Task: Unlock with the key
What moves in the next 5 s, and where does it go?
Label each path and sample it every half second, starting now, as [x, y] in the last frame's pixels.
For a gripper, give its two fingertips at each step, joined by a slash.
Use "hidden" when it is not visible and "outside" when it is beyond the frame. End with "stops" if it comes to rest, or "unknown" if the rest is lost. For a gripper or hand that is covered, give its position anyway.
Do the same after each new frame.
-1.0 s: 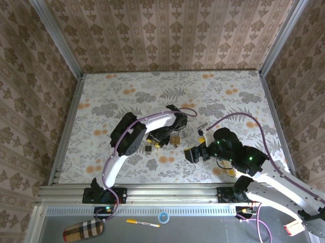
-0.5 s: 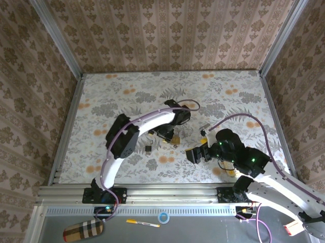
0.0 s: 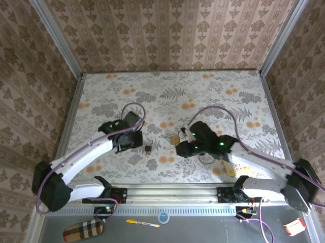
small black padlock: [148, 148] [148, 148] [148, 147] [149, 146] [149, 145] [149, 144] [149, 144] [149, 144] [150, 143] [152, 142] [152, 142]
robot's left gripper: [137, 143]/[137, 143] [145, 147]/[145, 147] [146, 149]/[146, 149] [148, 147]/[149, 147] [148, 147]/[149, 147] [148, 147]/[149, 147] [148, 148]/[148, 148] [148, 147]/[148, 147] [149, 146]/[149, 146] [152, 140]/[152, 140] [107, 120]/[125, 117]
robot's right gripper: [176, 150]/[178, 150] [148, 144]/[149, 144] [149, 144]/[149, 144] [152, 142]/[152, 142] [153, 141]/[157, 140] [151, 135]/[158, 134] [152, 139]/[158, 138] [153, 136]/[159, 136] [155, 136]/[160, 136] [173, 127]/[184, 127] [206, 121]/[224, 122]

